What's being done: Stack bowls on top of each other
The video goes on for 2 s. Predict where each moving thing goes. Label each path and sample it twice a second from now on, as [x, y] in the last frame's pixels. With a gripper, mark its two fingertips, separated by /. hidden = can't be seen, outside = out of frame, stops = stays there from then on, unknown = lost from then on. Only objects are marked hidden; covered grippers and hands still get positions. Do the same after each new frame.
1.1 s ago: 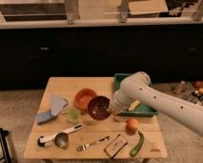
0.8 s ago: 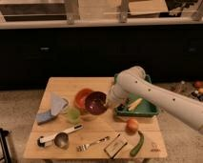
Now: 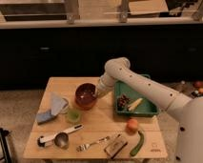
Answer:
robot's right gripper: [97, 99]/[96, 99] [94, 98]/[92, 98] [99, 100]/[87, 97] [103, 100]/[84, 96] [102, 101]/[84, 97]

